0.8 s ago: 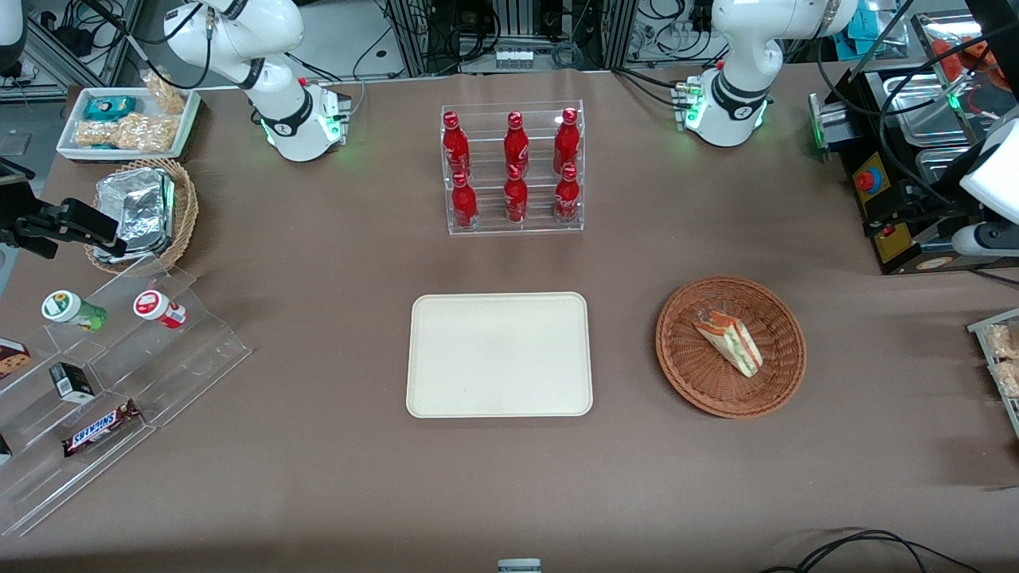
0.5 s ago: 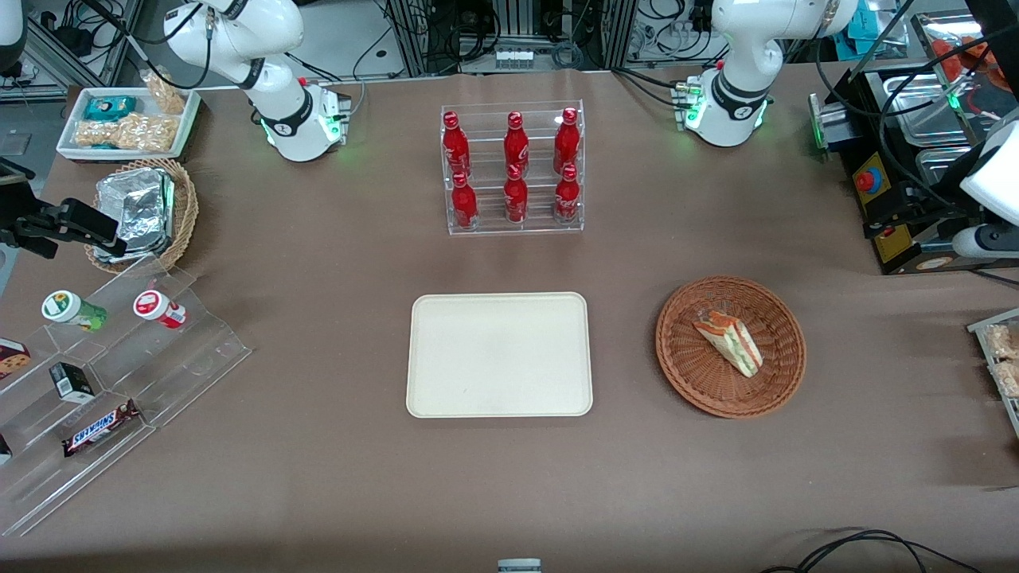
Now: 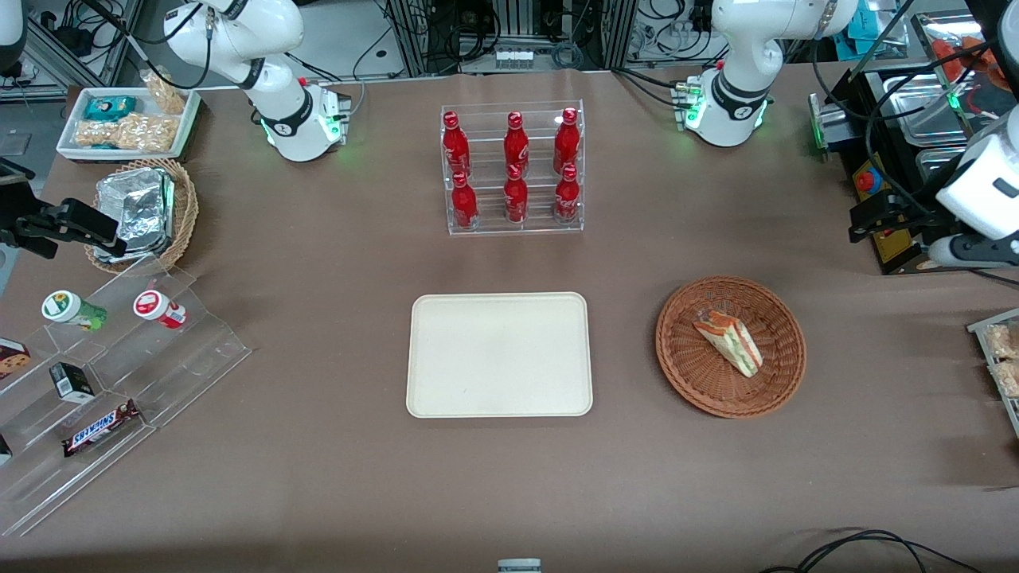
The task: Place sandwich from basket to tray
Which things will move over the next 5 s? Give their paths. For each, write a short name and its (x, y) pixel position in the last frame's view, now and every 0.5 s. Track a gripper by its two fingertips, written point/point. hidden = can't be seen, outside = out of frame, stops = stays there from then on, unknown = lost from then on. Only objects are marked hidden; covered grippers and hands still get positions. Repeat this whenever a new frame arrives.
wrapped triangular sandwich: (729, 342) (729, 342) (729, 342) (729, 342) (729, 342) (714, 338) (658, 358) (562, 372) (515, 360) (494, 356) (493, 356)
gripper: (853, 237)/(920, 238) (809, 265)/(867, 263) (752, 309)/(800, 297) (738, 341)/(766, 307) (721, 350)/(741, 317) (729, 328)/(737, 318) (656, 349)/(663, 345) (561, 355)/(568, 354) (496, 334)/(503, 334) (493, 340)/(499, 340) (481, 343)/(507, 340)

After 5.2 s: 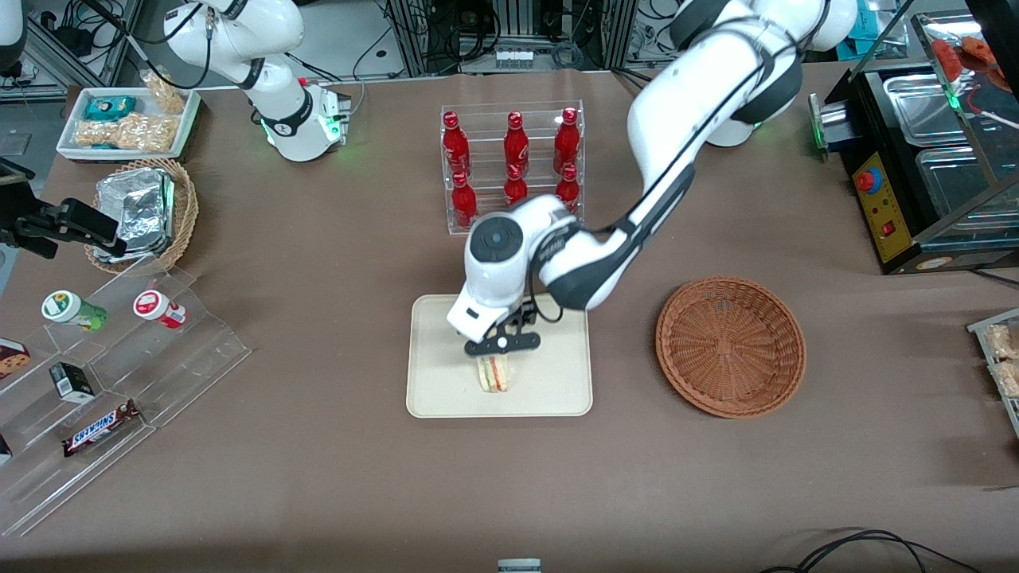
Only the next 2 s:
gripper: (477, 335)/(515, 330) (551, 313)/(600, 295) (638, 312)/(688, 294) (705, 276)/(760, 262) (790, 245)/(851, 238)

